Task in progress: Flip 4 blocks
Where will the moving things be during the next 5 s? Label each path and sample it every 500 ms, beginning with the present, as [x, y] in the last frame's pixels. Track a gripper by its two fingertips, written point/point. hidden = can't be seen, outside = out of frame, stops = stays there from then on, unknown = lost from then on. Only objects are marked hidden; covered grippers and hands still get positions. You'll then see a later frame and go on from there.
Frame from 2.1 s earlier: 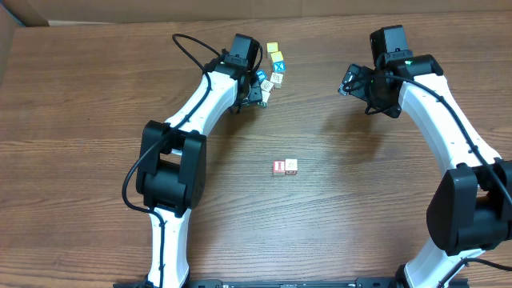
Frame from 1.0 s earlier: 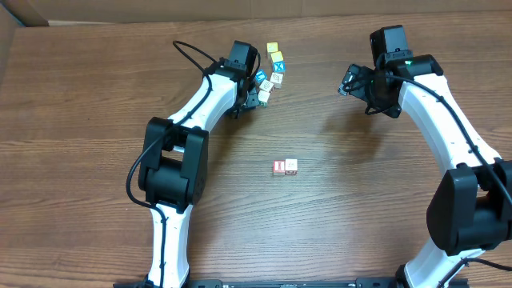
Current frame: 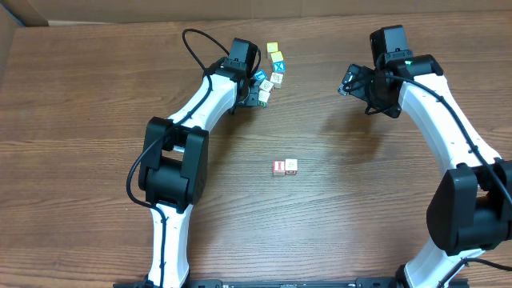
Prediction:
white block with green side: hidden hidden hidden hidden hidden [250, 178] [250, 178] [252, 178] [256, 177] [260, 177] [262, 177]
robot's left gripper: [239, 97]/[248, 98] [233, 84]/[241, 84] [220, 128]/[228, 128] [246, 168]/[253, 168] [252, 171]/[260, 171] [247, 172]/[265, 171] [232, 171]/[232, 171] [235, 181]/[236, 181] [248, 176]/[249, 176] [250, 173]/[251, 173] [254, 172]/[254, 172]

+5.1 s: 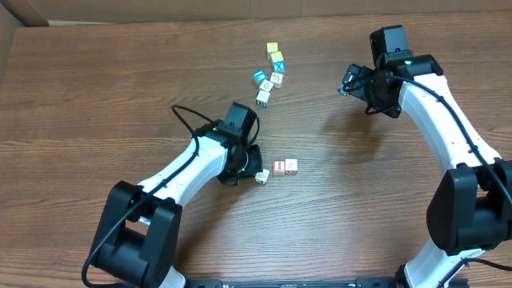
white block with green side: [262, 177] [262, 177] hidden hidden hidden [264, 170] [266, 169] stops
robot's left gripper: [253, 172]/[253, 172] [253, 187]/[253, 187] [260, 183]/[262, 183] [263, 179]/[264, 179] [266, 178]/[266, 177] [254, 163]/[254, 163] [254, 171]/[254, 171] [260, 171]/[260, 171] [243, 153]/[244, 153] [181, 149]/[211, 134] [172, 150]/[205, 132]

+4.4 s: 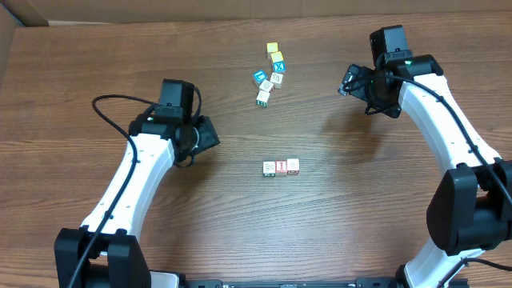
white block with green letter: [263, 98] [263, 98] [263, 98] [263, 98] [263, 98] [263, 98] hidden hidden [263, 98] [270, 105] [286, 119]
robot's left gripper: [190, 147]/[213, 136] [172, 150]/[205, 132] stops
robot's right gripper: [345, 88]/[380, 104] [343, 82]/[377, 98] [329, 89]/[354, 103] [338, 72]/[341, 73] [270, 67]/[304, 68] [258, 98]/[288, 99] [258, 107]/[269, 107] [249, 98]/[281, 102] [256, 90]/[272, 92] [259, 94]/[268, 95] [285, 107]/[295, 108]

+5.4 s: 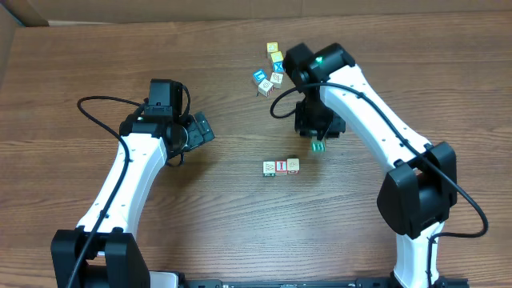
white block with green letter: [318, 144] [354, 205] [355, 205] [354, 205] [352, 205] [344, 199] [346, 201] [332, 175] [331, 173] [330, 173] hidden
robot's right gripper: [313, 136]/[326, 136] [306, 147]/[343, 147] [344, 137]/[374, 144] [342, 201]/[374, 212] [343, 204]/[360, 210] [337, 191]/[349, 194] [339, 195]/[350, 198] [326, 170]/[337, 173] [322, 163]/[340, 168] [325, 164]/[342, 169] [321, 170]/[334, 173]

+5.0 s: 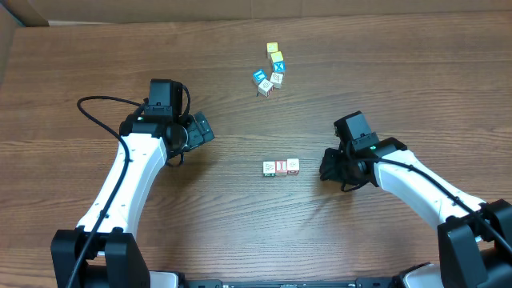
white block with green letter: hidden [322, 169] [322, 168] [320, 168] [314, 167] [314, 167] [313, 167] [311, 166] [309, 165] hidden [304, 162]
robot's right gripper: [321, 170]/[334, 173] [315, 160]/[329, 163] [317, 166]/[333, 171] [317, 169]/[333, 176] [306, 161]/[321, 169] [309, 162]/[327, 171] [304, 151]/[321, 158] [303, 157]/[321, 164] [297, 158]/[316, 165] [293, 159]/[311, 165] [293, 153]/[312, 157]

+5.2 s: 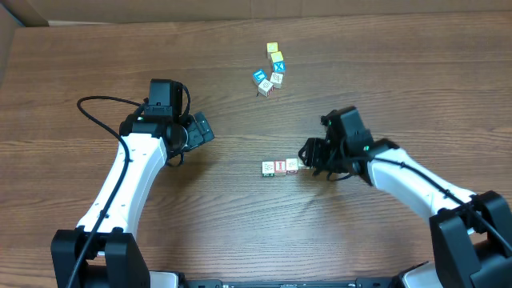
robot's left gripper: [171, 150]/[205, 132] [171, 150]/[205, 132] [171, 150]/[205, 132] [171, 150]/[205, 132] [171, 150]/[205, 132] [171, 150]/[205, 132] [171, 150]/[205, 132] [171, 150]/[205, 132] [173, 143]/[206, 126] [217, 155]/[250, 142] [254, 164]/[255, 164]
robot's right gripper: [300, 154]/[316, 157] [308, 121]/[308, 121] [294, 144]/[294, 144] [303, 147]/[303, 147] [300, 151]/[300, 151] [300, 153]/[300, 153] [301, 142]/[307, 143] [327, 134]/[363, 143] stops

